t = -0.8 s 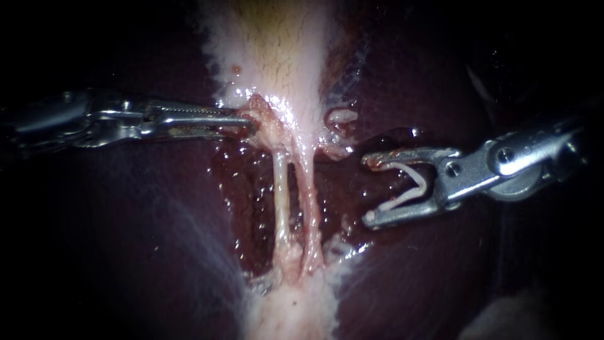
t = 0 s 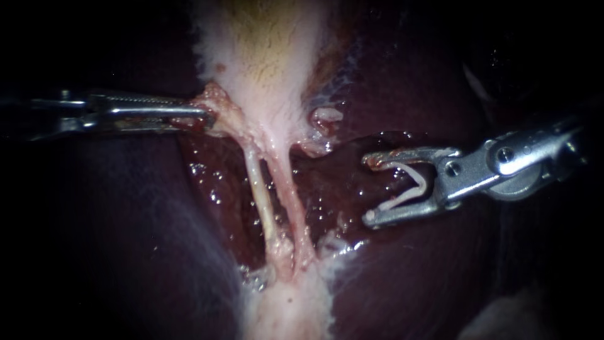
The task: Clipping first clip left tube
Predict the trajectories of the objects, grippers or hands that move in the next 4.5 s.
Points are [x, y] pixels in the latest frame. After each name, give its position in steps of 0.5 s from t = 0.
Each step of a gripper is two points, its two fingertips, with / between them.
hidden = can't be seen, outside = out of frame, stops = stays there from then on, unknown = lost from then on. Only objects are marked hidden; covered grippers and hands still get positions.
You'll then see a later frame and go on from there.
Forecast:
white surgical clip: [403, 187] [360, 214] [316, 240] [302, 223] [288, 218] [276, 234] [265, 255] [258, 289] [257, 293] [250, 285]
pale yellow tube: [261, 196] [258, 196] [256, 196] [256, 198] [255, 199] [255, 203] [253, 210] [247, 226] stops
right gripper: [363, 160]/[364, 220] [321, 188]/[322, 248] [278, 214]/[278, 272] [270, 201]/[268, 254] [261, 197]/[257, 248] [246, 213]/[244, 265] [231, 234]/[233, 287] [217, 268]/[229, 324] [215, 275]/[227, 325] [213, 281]/[220, 305]

